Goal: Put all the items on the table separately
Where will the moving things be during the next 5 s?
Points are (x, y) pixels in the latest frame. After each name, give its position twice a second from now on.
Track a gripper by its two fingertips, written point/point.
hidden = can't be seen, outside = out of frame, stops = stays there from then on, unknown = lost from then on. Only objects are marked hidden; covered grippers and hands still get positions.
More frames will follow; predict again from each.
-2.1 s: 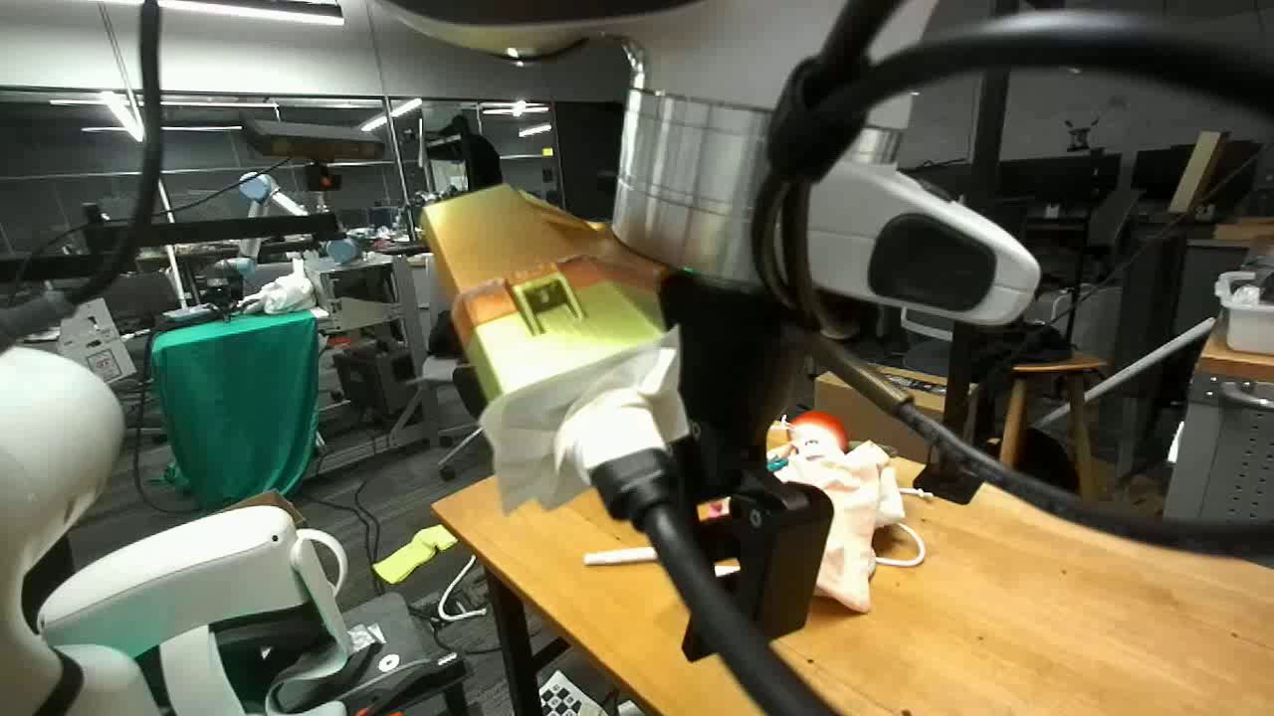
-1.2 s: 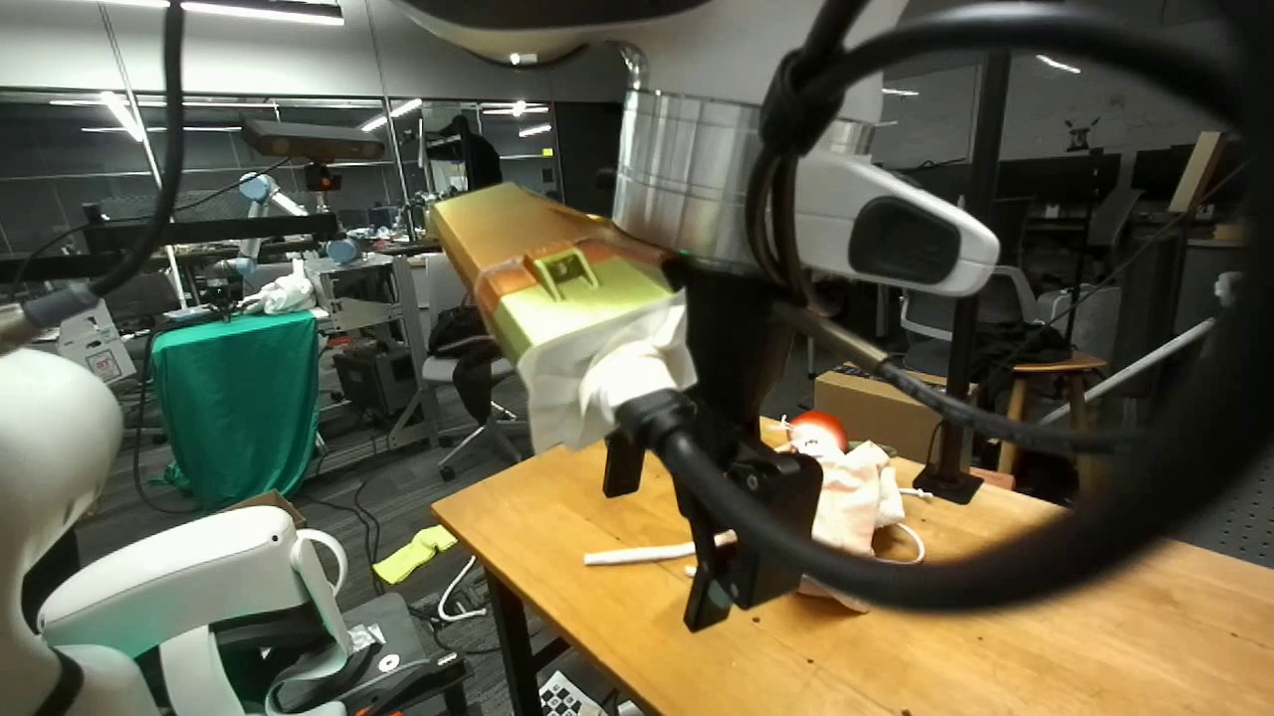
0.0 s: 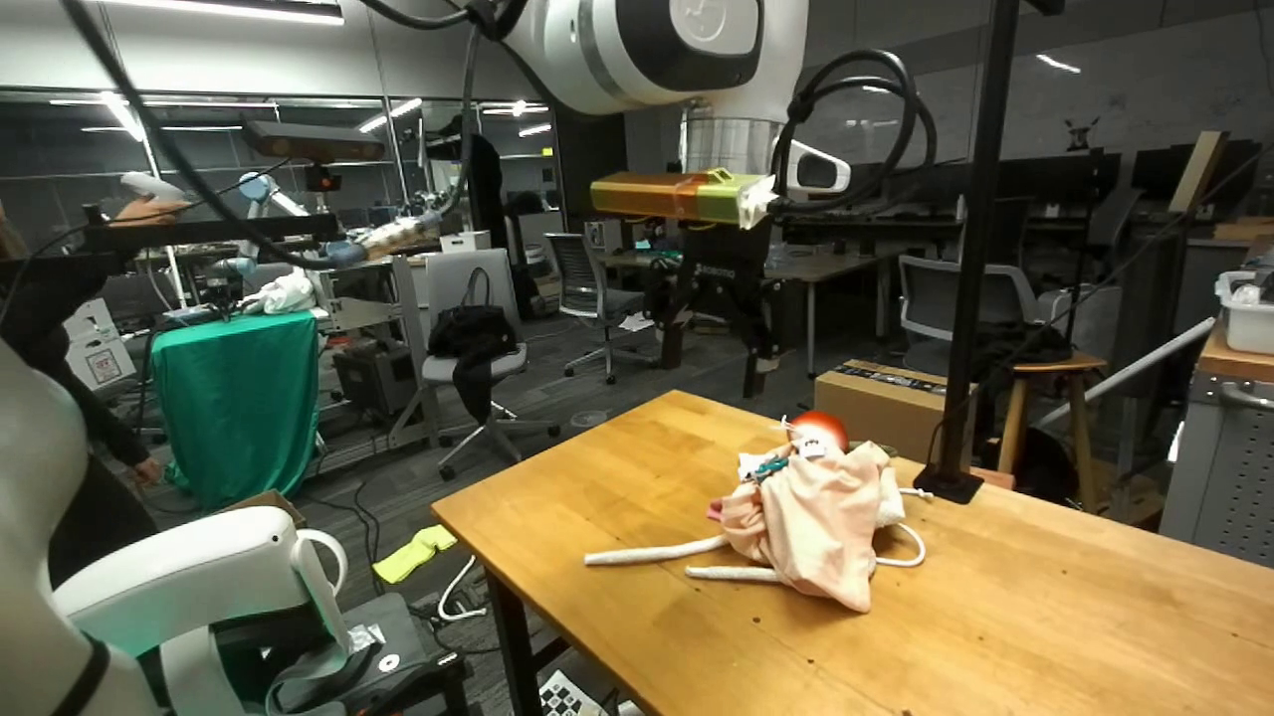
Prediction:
peach cloth: (812, 521) (812, 521) (812, 521) (812, 521) (812, 521) (812, 529) (812, 537) (813, 539) (830, 547) (908, 548) (997, 564)
red plush radish with green leaves: (818, 438) (818, 438) (818, 438) (818, 438) (818, 438) hidden hidden hidden (794, 453) stops
white rope: (760, 549) (760, 549) (760, 549) (760, 549) (760, 549) (760, 549) (760, 549) (761, 549) (774, 555) (788, 563) (802, 571)
gripper: (754, 396)/(677, 371) (781, 369)/(710, 352) (804, 388)/(737, 372) (830, 427)/(764, 409) (829, 472)/(764, 451) (831, 502)/(766, 481) (835, 516)/(771, 498) (818, 519)/(790, 511) (829, 522)/(819, 519) (903, 519)/(892, 515) (995, 520)/(982, 516)

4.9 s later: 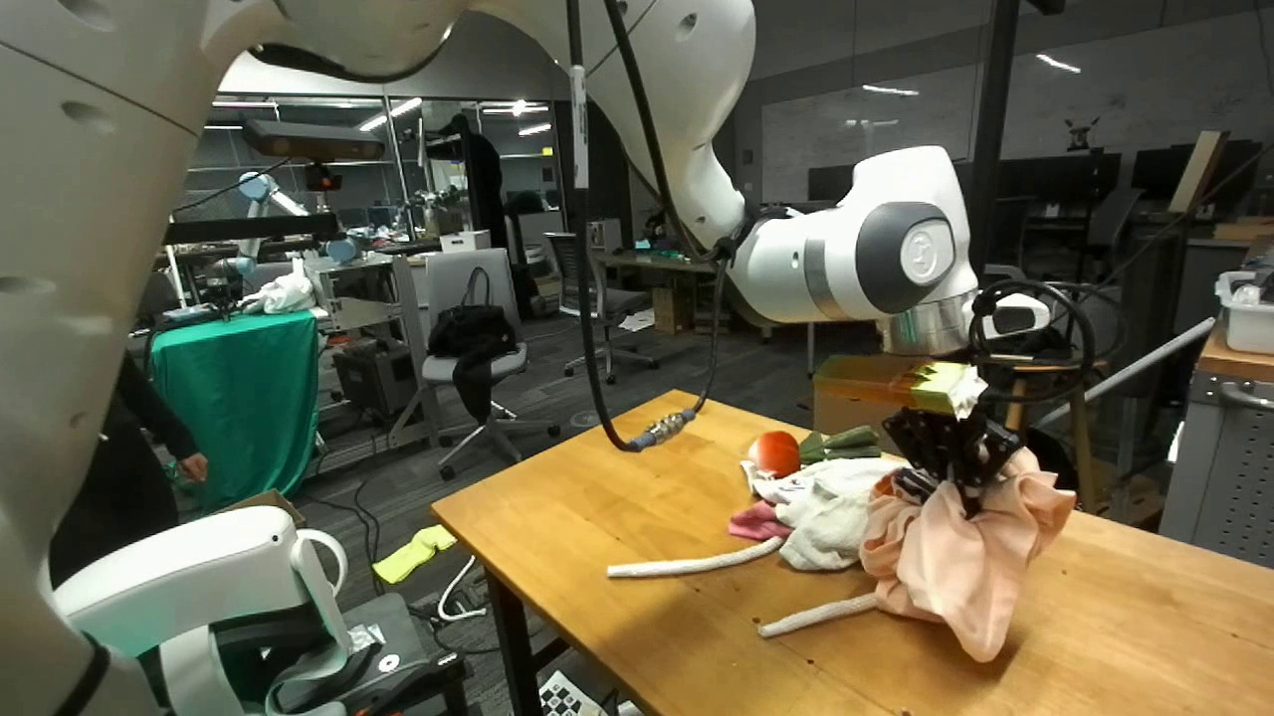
peach cloth: (965, 549) (1082, 605) (1184, 672) (1206, 701) (1206, 705) stops
gripper: (970, 514)/(957, 510) (1082, 561)/(1067, 555) (1209, 646)/(1190, 636) outside outside outside/(1244, 670) (1125, 582)/(1048, 540) (997, 476)/(929, 460) (907, 422)/(844, 416) (850, 406)/(791, 403) (829, 404)/(772, 399)

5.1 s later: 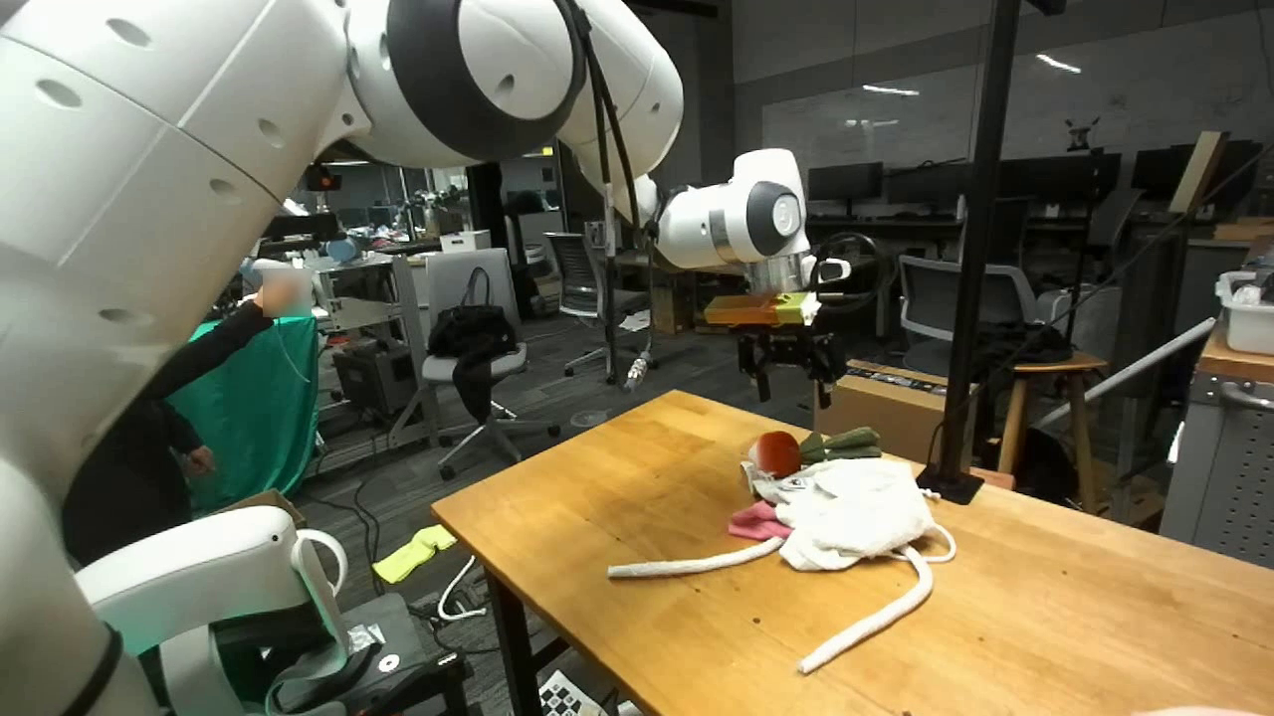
red plush radish with green leaves: (800, 452) (800, 452) (801, 452) (803, 452) (807, 454) (810, 455) (810, 454) (805, 449) (789, 438) (764, 430) (741, 423)
gripper: (827, 405)/(770, 400) (802, 424)/(749, 416) (783, 442)/(731, 431) (786, 450)/(736, 439) (794, 457)/(746, 447) (788, 465)/(769, 461) (785, 462)/(776, 460) (780, 448)/(772, 446) (763, 432)/(755, 431) (740, 423)/(732, 421) (716, 413)/(708, 411)

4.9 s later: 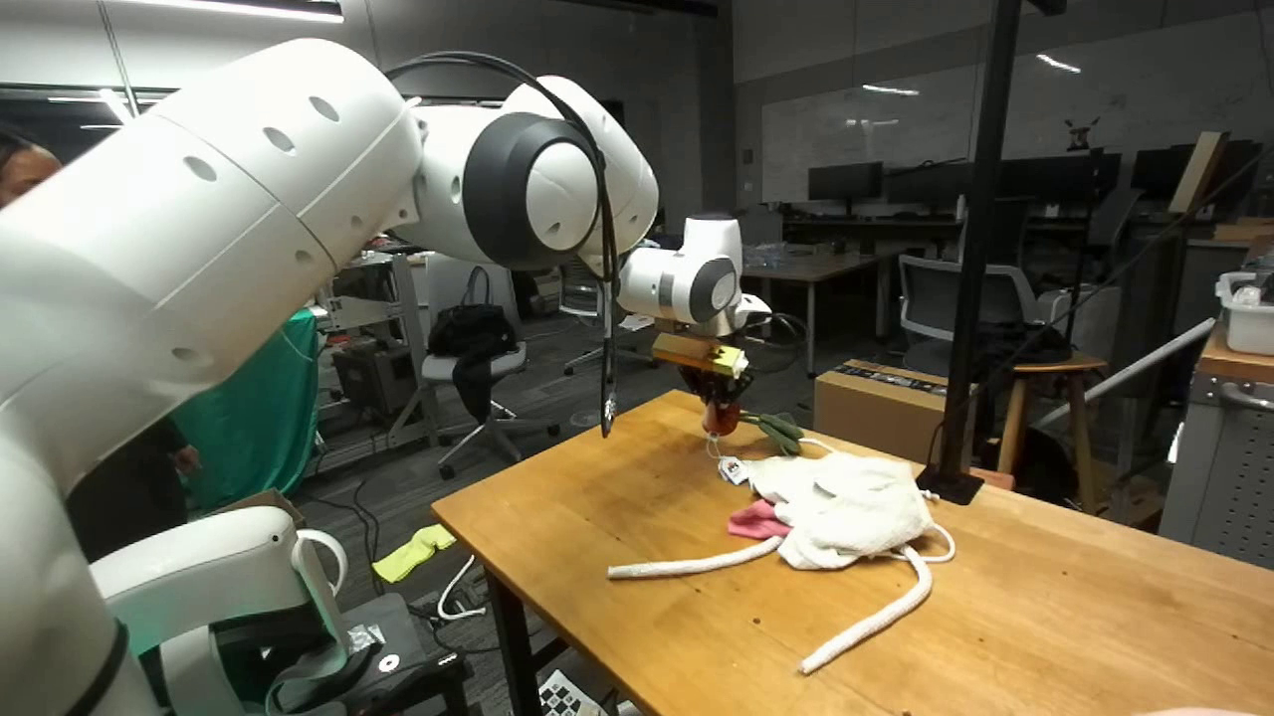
red plush radish with green leaves: (745, 424) (718, 418) (707, 416) (704, 411) (700, 402) (696, 396) (688, 398) (679, 405) stops
gripper: (720, 415)/(713, 413) (694, 407)/(688, 404) (684, 406)/(677, 403) (680, 407)/(673, 405) (682, 389)/(674, 388) (679, 387)/(672, 385) (670, 387)/(663, 385) (668, 391)/(651, 385) (692, 397)/(652, 388) (742, 399)/(698, 397) (802, 428)/(756, 423)

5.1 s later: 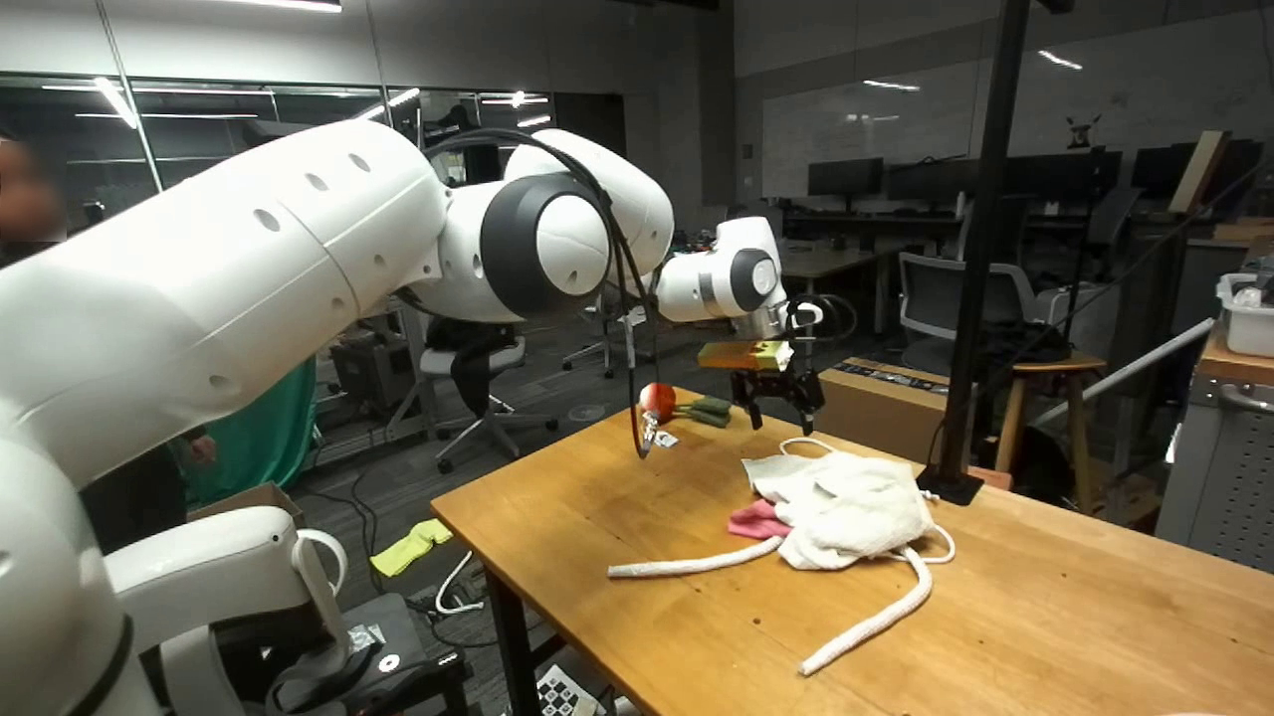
white towel: (844, 505) (844, 506) (844, 507) (844, 508) (843, 509) (842, 511) (863, 514) (917, 522) (977, 495) (1033, 490) (1086, 505)
pink and orange cloth: (780, 519) (780, 519) (780, 519) (780, 519) (780, 520) (780, 521) (800, 523) (845, 526) (867, 524) stops
white rope: (810, 575) (810, 575) (810, 575) (810, 575) (810, 576) (810, 577) (822, 578) (852, 580) stops
gripper: (810, 432)/(763, 427) (872, 454)/(818, 447) (900, 490)/(842, 477) (896, 500)/(837, 485) (880, 506)/(847, 496) (862, 504)/(858, 503) (877, 497)/(872, 496) (947, 495)/(942, 494) (998, 461)/(993, 460) (1061, 435)/(1056, 433) (1121, 430)/(1115, 428)

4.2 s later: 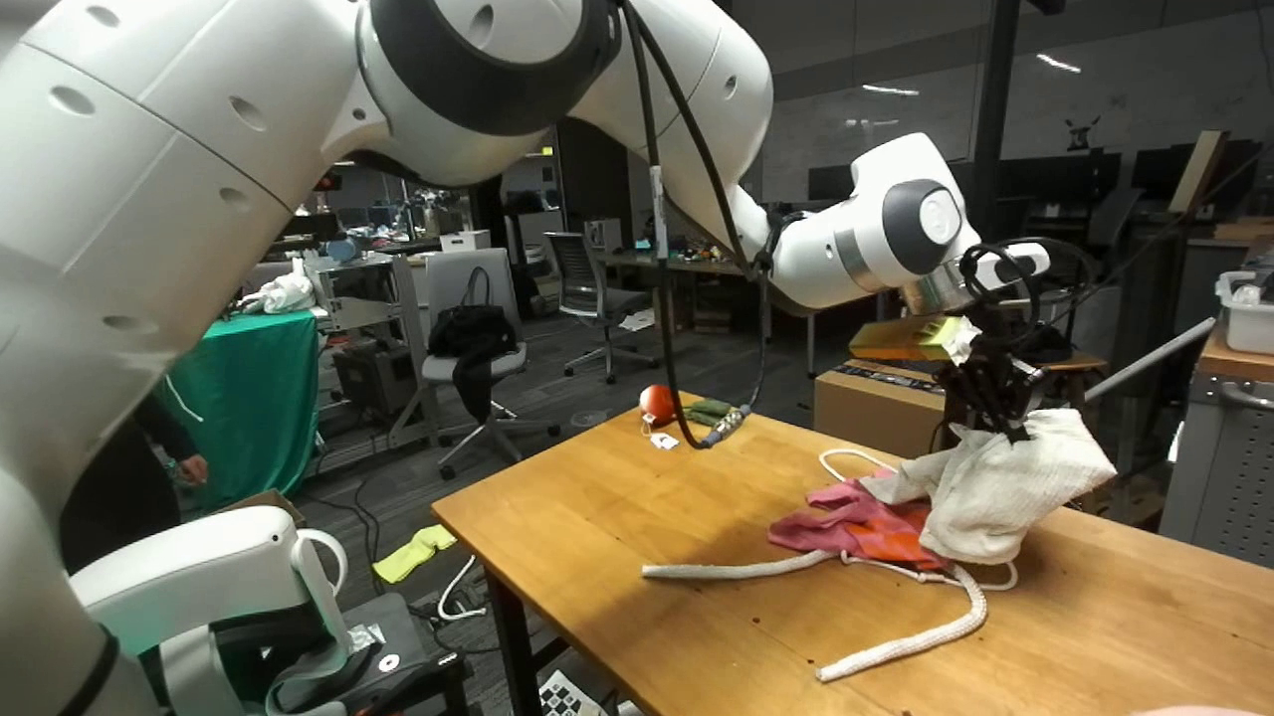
white towel: (1001, 481) (1054, 496) (1107, 511) (1157, 532) (1163, 593) stops
gripper: (1023, 443)/(1018, 442) (1083, 433)/(1078, 432) (1143, 429)/(1137, 428) (1182, 451)/(1163, 443) (1209, 464)/(1144, 438) (1101, 475)/(1031, 450) (989, 476)/(923, 457) (923, 478)/(862, 461) (876, 480)/(819, 459) (866, 505)/(810, 478) (858, 525)/(804, 496)

